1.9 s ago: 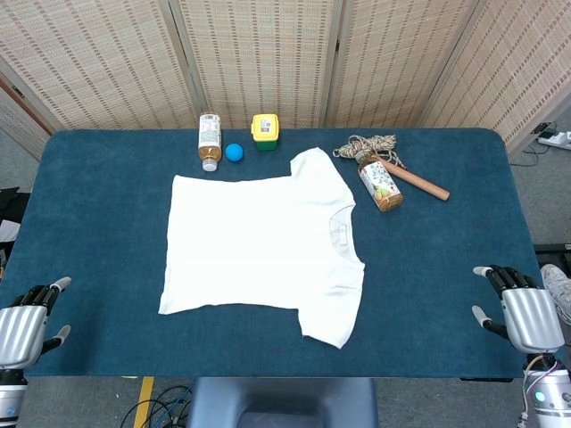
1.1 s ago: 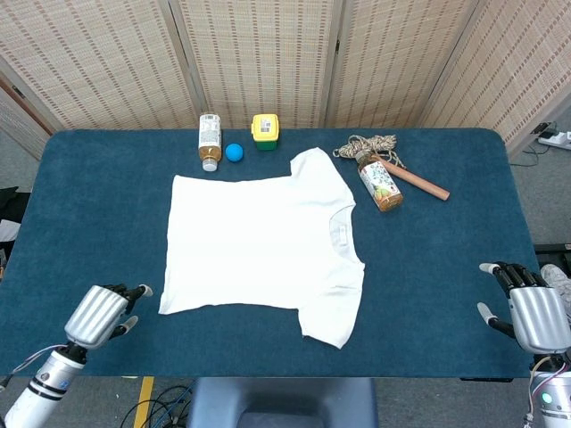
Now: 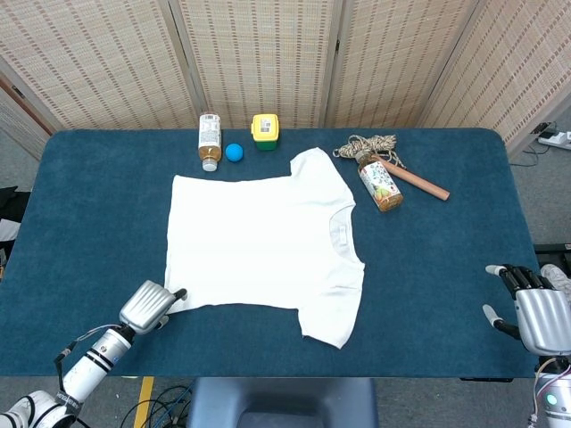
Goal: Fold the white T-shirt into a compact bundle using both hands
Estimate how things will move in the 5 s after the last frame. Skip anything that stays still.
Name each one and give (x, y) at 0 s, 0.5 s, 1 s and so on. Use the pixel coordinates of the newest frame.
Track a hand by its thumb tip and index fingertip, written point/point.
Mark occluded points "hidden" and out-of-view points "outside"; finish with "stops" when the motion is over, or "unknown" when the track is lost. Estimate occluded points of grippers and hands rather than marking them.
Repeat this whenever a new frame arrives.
left hand: (167, 317)/(185, 297) (166, 315)/(181, 295) (170, 310)/(182, 295) (176, 305)/(184, 296) (179, 302)/(185, 298) (181, 303)/(187, 298) (178, 304)/(183, 300) stops
right hand: (484, 307)/(487, 268) (486, 309)/(489, 270) (488, 309)/(492, 271) (488, 309)/(491, 271) (469, 308)/(468, 271) (414, 310)/(404, 279) (371, 316)/(363, 297) (361, 315)/(353, 299) (354, 312)/(347, 297) (350, 308)/(343, 297) (349, 308)/(343, 299)

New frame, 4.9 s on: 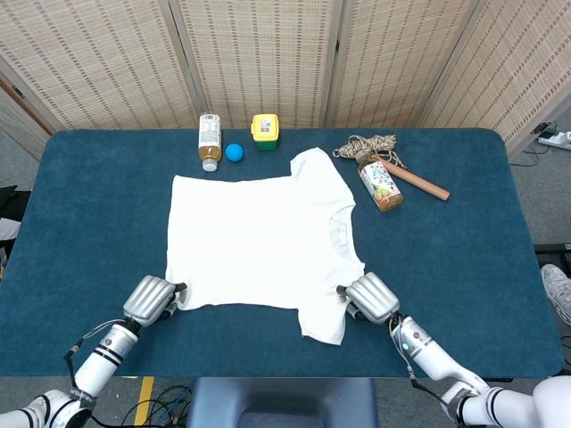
white T-shirt: (267, 245) (266, 249) (269, 273) (270, 301) (271, 324) (273, 327) (275, 311) (276, 305) (277, 304) stops
left hand: (177, 303)/(182, 300) (167, 309)/(172, 304) (147, 332)/(153, 327) (130, 364)/(136, 359) (120, 390)/(126, 385) (124, 388)/(130, 383) (148, 343)/(154, 340) (173, 309)/(180, 307) (183, 290)/(189, 287) (183, 281)/(189, 279) (178, 285)/(188, 261)
right hand: (348, 306)/(343, 297) (353, 315)/(347, 306) (380, 334)/(374, 324) (403, 359)/(398, 349) (420, 384)/(414, 372) (422, 388)/(416, 377) (407, 359)/(402, 348) (394, 335)/(389, 323) (383, 321)/(378, 309) (375, 310)/(369, 299) (364, 302)/(358, 291)

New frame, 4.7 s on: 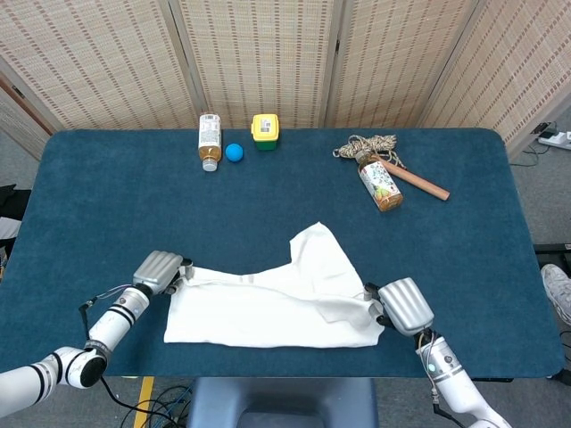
left hand: (182, 279)/(188, 276) (175, 289)/(188, 250) (165, 294)/(176, 247) (162, 297)/(172, 249) (156, 298)/(167, 251) (154, 299)/(163, 251) (152, 298)/(161, 251) (152, 296)/(160, 249) (151, 296)/(158, 248) (148, 295)/(153, 247) (144, 296)/(148, 248)
right hand: (372, 308)/(367, 297) (358, 298)/(353, 287) (354, 289)/(349, 279) (347, 276)/(342, 267) (341, 268)/(336, 259) (340, 266)/(331, 243) (341, 266)/(330, 226) (347, 281)/(332, 242) (349, 296)/(335, 272) (339, 297)/(331, 284) (327, 263)/(324, 250)

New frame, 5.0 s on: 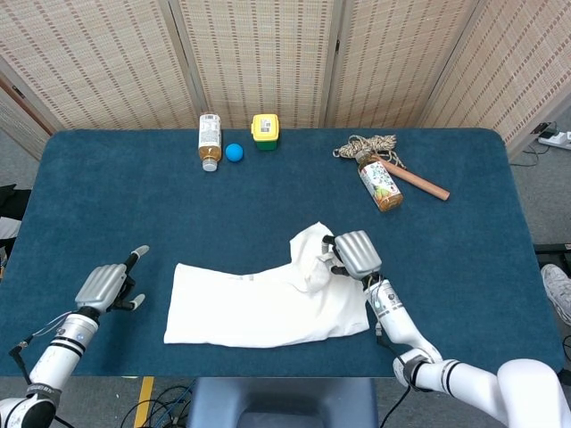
left hand: (144, 296)/(148, 248) (141, 297)/(146, 249) (139, 298)/(144, 251) (137, 300)/(142, 251) (135, 298)/(139, 249) (137, 296)/(142, 250) (146, 296)/(159, 257) (144, 299)/(155, 258) (133, 303)/(141, 261) stops
right hand: (327, 263)/(324, 250) (325, 248)/(326, 235) (322, 240)/(323, 226) (325, 237)/(322, 217) (323, 236)/(318, 209) (326, 235)/(319, 207) (337, 240)/(330, 217) (331, 246)/(323, 223) (320, 245)/(314, 224) (323, 249)/(319, 235) (329, 267)/(325, 253)

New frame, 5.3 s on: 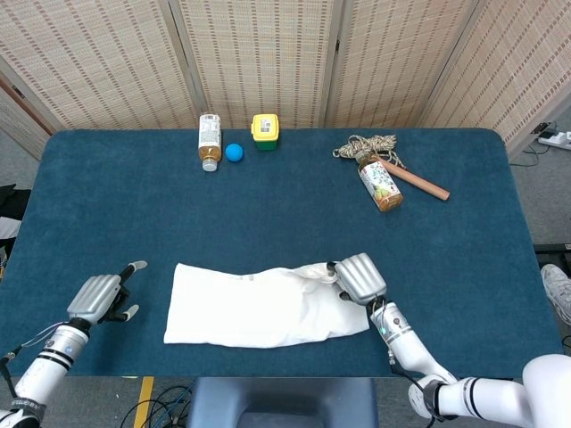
left hand: (137, 307)/(146, 264) (139, 308)/(148, 264) (142, 303)/(154, 266) (145, 298)/(162, 272) (156, 300)/(183, 279) (171, 304)/(195, 287) (183, 303)/(205, 289) (191, 302)/(205, 294) (193, 302)/(202, 297) (191, 303)/(198, 298) (182, 304)/(189, 299)
right hand: (335, 286)/(331, 273) (353, 309)/(344, 295) (368, 299)/(352, 268) (392, 282)/(376, 244) (411, 276)/(399, 235) (421, 276)/(411, 235) (428, 276)/(419, 234) (432, 274)/(424, 233) stops

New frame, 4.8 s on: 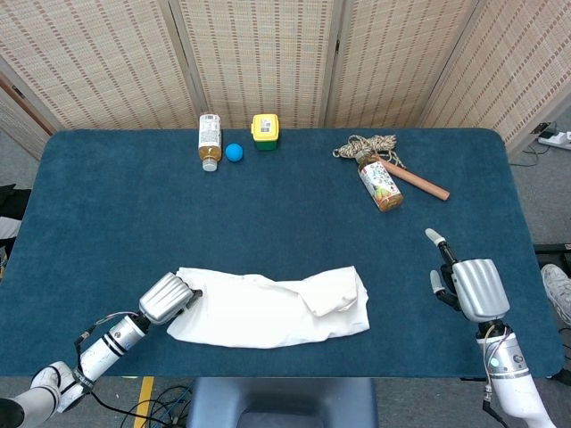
white T-shirt: (268, 309) (266, 308) (249, 307) (241, 307) (263, 305) (278, 305) (284, 304) (287, 304) stops
left hand: (189, 303)/(196, 299) (172, 305)/(178, 300) (150, 306)/(156, 302) (152, 307)/(158, 301) (207, 305)/(214, 299) (252, 307)/(260, 300) (283, 307)/(291, 300) (303, 307)/(312, 299) (314, 304)/(327, 284) (323, 299)/(340, 266) (325, 295)/(342, 261)
right hand: (434, 272)/(427, 230) (434, 273)/(429, 231) (433, 272)/(427, 230) (434, 271)/(430, 229) (452, 273)/(450, 229) (468, 275)/(468, 231) (477, 277)/(478, 233) (482, 278)/(484, 234) (487, 279)/(489, 235) (491, 280)/(494, 236) (495, 281)/(499, 236)

